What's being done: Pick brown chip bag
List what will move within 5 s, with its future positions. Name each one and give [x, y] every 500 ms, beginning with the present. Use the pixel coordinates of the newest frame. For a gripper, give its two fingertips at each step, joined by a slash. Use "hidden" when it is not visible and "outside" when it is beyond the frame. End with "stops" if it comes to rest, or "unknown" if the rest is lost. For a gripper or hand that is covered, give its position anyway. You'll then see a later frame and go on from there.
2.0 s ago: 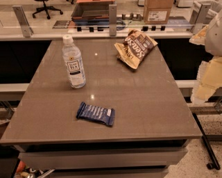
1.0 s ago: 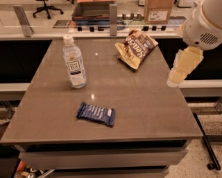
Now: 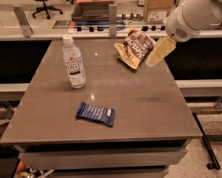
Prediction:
brown chip bag: [136, 48] [136, 48] [136, 48] [136, 48] [136, 48] [136, 48] [136, 48] [136, 48] [134, 48] [131, 46] [129, 45]
robot gripper: [148, 65]/[163, 22] [144, 62]/[160, 19] [142, 60]/[158, 18] [138, 56]/[155, 18] [134, 54]/[152, 22] [129, 55]/[148, 27] [123, 58]/[143, 32] [120, 59]/[140, 34] [118, 60]/[137, 35] [118, 58]/[131, 39] [120, 55]/[128, 42]

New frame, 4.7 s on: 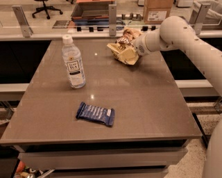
brown chip bag: [130, 46] [129, 45] [129, 45] [129, 44] [129, 44] [129, 44] [129, 44] [129, 44] [129, 44] [128, 43] [124, 38]
robot gripper: [119, 57]/[129, 40] [121, 54]/[127, 43] [122, 52]/[127, 44] [122, 52]/[127, 44] [122, 52]/[127, 44] [122, 52]/[127, 44] [122, 52]/[127, 44] [122, 52]/[127, 44] [122, 52]/[127, 44] [123, 47]/[127, 39] [121, 39]/[125, 31]

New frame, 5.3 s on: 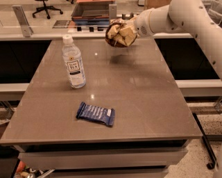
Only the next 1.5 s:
brown chip bag: [121, 33] [122, 27] [124, 21] [125, 18]
robot gripper: [120, 32]/[123, 25] [122, 26]/[125, 19] [125, 21]/[128, 13] [127, 18]/[130, 10]

